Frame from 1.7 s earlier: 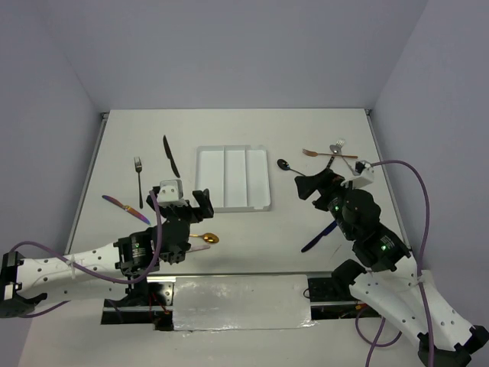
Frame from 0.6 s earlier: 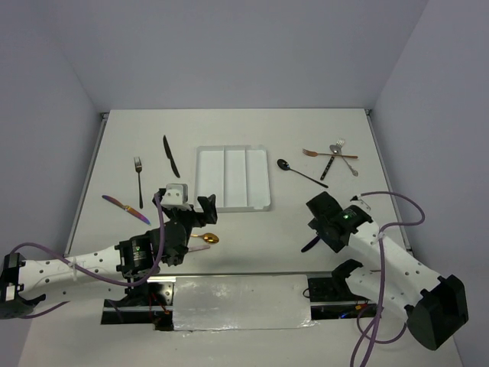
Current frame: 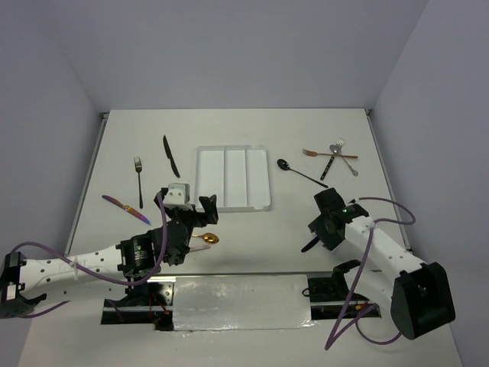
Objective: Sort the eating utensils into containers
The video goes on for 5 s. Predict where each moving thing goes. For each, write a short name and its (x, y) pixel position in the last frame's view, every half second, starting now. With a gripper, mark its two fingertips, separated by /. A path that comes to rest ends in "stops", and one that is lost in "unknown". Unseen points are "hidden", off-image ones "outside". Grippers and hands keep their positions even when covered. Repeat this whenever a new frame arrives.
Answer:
dark blue knife: (321, 235) (321, 234) (321, 233) (323, 223) (313, 197) (276, 172) (257, 162) (258, 169) (258, 172) (259, 177) (259, 180)
robot's right gripper: (314, 232)/(324, 244) (314, 235)/(320, 241) (316, 236)/(318, 238) (319, 228)/(321, 230) (309, 197)/(312, 198) (260, 156)/(263, 155) (259, 170)/(262, 169) (259, 176)/(262, 175) (260, 178)/(262, 178) (259, 182)/(262, 182) (260, 186)/(264, 186)

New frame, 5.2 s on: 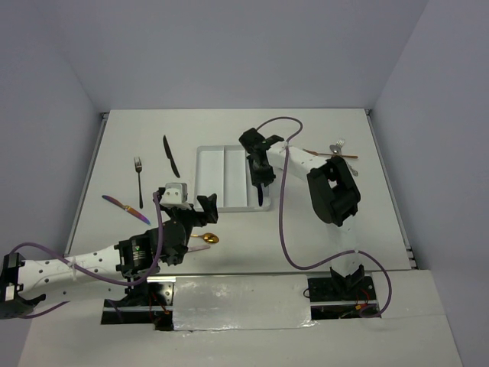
black spoon: hidden (300, 173) hidden hidden (300, 173) (300, 173) (300, 173) (300, 174) (278, 157) (227, 152) (208, 159)
robot's right gripper: (258, 185)/(265, 185) (258, 173)/(267, 171) (239, 173)/(249, 169) (289, 158)/(300, 154) (301, 173)/(308, 169) (298, 171)/(307, 167) (296, 174)/(304, 170) (300, 173)/(300, 173) (287, 161)/(287, 161) (207, 147)/(207, 147) (208, 159)/(208, 159)

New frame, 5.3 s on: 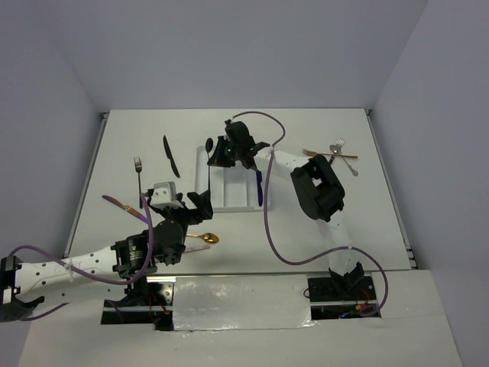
black spoon: (209, 163) (214, 170) stops
robot's left gripper: (182, 193)/(208, 190) (182, 193)/(208, 191) (182, 194)/(209, 192) (183, 194)/(210, 192) (184, 194)/(211, 192) (186, 195)/(213, 193) (189, 195)/(215, 193) (192, 196)/(218, 195) stops
robot's right gripper: (208, 163)/(208, 163) (208, 166)/(214, 167) (262, 120)/(268, 122) (319, 144)/(324, 147) (328, 149)/(333, 152) (316, 147)/(327, 145) (322, 146)/(331, 139) (323, 157)/(329, 149) (322, 157)/(327, 150) (324, 158)/(328, 153) (327, 161)/(329, 159)

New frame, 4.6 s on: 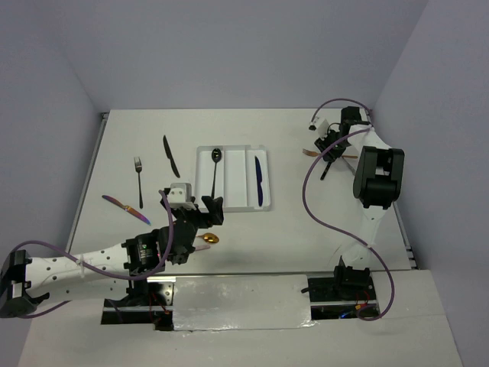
robot's left gripper: (195, 197)/(221, 197) (194, 196)/(219, 195) (192, 195)/(217, 194) (192, 196)/(218, 195) (186, 195)/(212, 193) stops
robot's right gripper: (325, 159)/(329, 154) (328, 160)/(328, 159) (324, 138)/(324, 138) (342, 152)/(347, 146) (347, 157)/(356, 148) (345, 160)/(353, 151) (343, 160)/(350, 152) (344, 158)/(350, 149) (343, 160)/(348, 151) (342, 160)/(343, 157) (342, 162)/(342, 161)

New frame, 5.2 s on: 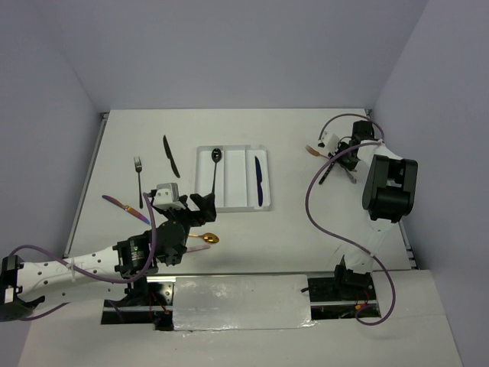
copper fork: (330, 159) (327, 154) (309, 130) (269, 122) (245, 135) (236, 161) (237, 170) (234, 173) stops
robot's left gripper: (187, 195)/(212, 193) (187, 195)/(212, 192) (184, 195)/(210, 192) (177, 193)/(202, 189) stops
robot's right gripper: (342, 165)/(343, 164) (340, 162)/(340, 161) (308, 118)/(308, 117) (270, 105)/(270, 105) (233, 159)/(233, 159) (235, 177)/(236, 177) (236, 180)/(237, 181) (232, 183)/(239, 183) (297, 139)/(304, 143) (319, 158)/(327, 163) (334, 149)/(342, 149)

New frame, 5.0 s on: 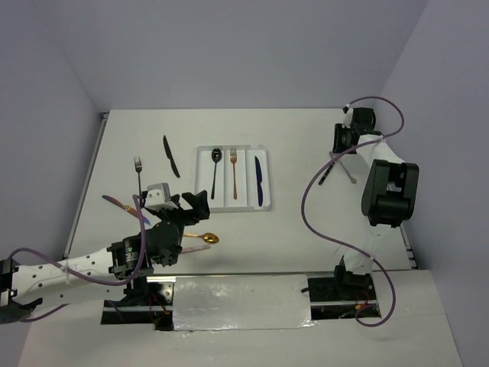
silver spoon: (343, 167) (343, 167) (343, 167) (343, 167) (343, 167) (344, 166) (345, 165) (346, 163) (297, 144) (237, 158) (211, 170)
robot's right gripper: (334, 149)/(342, 149) (335, 151)/(342, 149) (333, 162)/(340, 159) (341, 162)/(347, 160) (340, 164)/(346, 162) (340, 164)/(345, 163) (340, 166)/(344, 165) (345, 166)/(345, 166) (303, 121)/(303, 121) (228, 161)/(228, 161) (210, 166)/(210, 166)

